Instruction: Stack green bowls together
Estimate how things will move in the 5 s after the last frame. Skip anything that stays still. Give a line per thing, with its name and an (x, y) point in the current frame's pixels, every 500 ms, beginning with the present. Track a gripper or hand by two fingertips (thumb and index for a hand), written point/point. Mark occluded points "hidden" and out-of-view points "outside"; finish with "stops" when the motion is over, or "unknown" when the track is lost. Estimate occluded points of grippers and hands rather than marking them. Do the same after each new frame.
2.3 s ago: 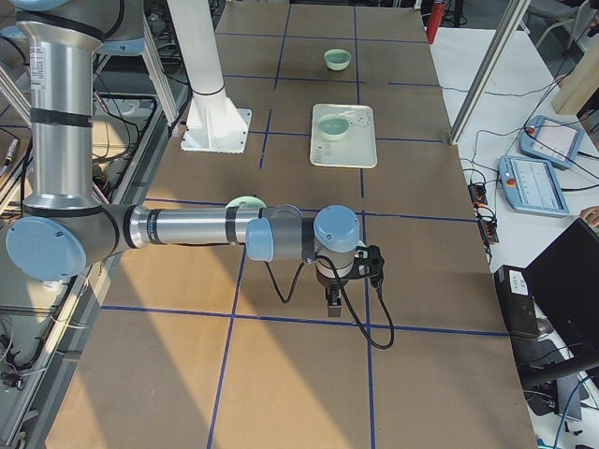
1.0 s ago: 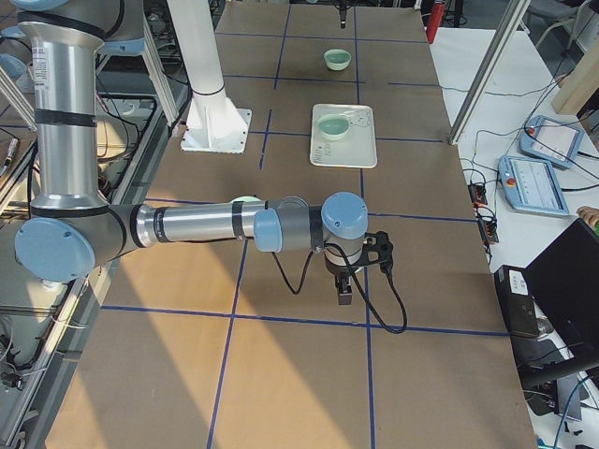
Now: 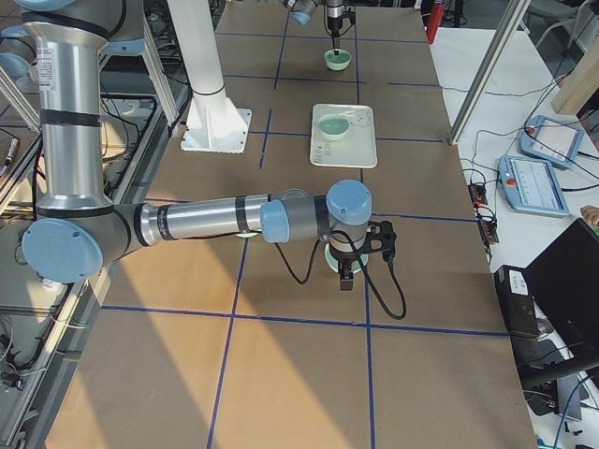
light green bowl: (337, 60) (336, 60) (337, 58) (340, 53) (344, 49) (348, 49) (352, 49) (355, 56) (354, 73) (345, 94) (338, 113)
left gripper: (346, 290)/(346, 283) (345, 275)/(345, 265) (345, 266)/(345, 255) (346, 275)/(346, 263) (347, 281)/(347, 268) (348, 279)/(348, 267) (349, 277)/(349, 265) (355, 268)/(355, 258) (365, 253)/(365, 245) (369, 240)/(369, 233) (373, 228)/(373, 222)
right gripper: (336, 56)/(336, 51) (335, 57)/(335, 51) (335, 55)/(335, 50) (338, 50)/(338, 45) (341, 46)/(341, 41) (345, 45)/(345, 41) (348, 45)/(348, 40) (350, 52)/(350, 47) (348, 70)/(348, 64) (339, 89)/(339, 84) (331, 108)/(331, 102)
human hand: (590, 222)/(581, 212) (590, 222)/(582, 212) (591, 223)/(583, 214) (593, 225)/(586, 218) (595, 228)/(588, 222) (596, 229)/(590, 223) (597, 230)/(592, 225) (597, 231)/(592, 225) outside outside outside

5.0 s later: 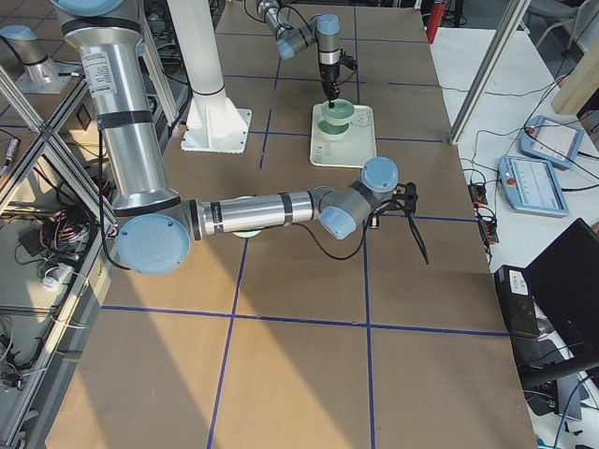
light green bowl: hidden hidden hidden hidden hidden hidden (344, 112) (338, 116) (335, 119) stops
left gripper: (373, 228)/(373, 222) (373, 227)/(373, 221) (373, 226)/(373, 220) (372, 209)/(372, 203) (369, 171)/(369, 166) (358, 148)/(358, 143) (345, 131)/(345, 125) (338, 132)/(338, 127) (337, 131)/(337, 125) (341, 134)/(341, 126) (349, 140)/(349, 133)
right gripper: (331, 108)/(331, 102) (330, 112)/(330, 106) (332, 113)/(329, 107) (339, 104)/(333, 97) (349, 82)/(344, 76) (358, 61)/(354, 56) (365, 42)/(363, 38) (364, 38)/(364, 34) (364, 37)/(364, 33) (365, 34)/(365, 30) (366, 29)/(366, 25)

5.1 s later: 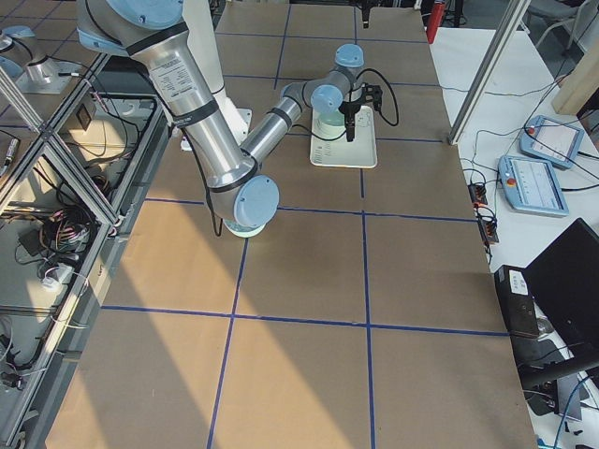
left gripper: (350, 141)/(350, 135) (354, 198)/(355, 192) (357, 254)/(361, 249) (353, 283)/(356, 279) (346, 303)/(348, 297) (339, 322)/(341, 316) stops

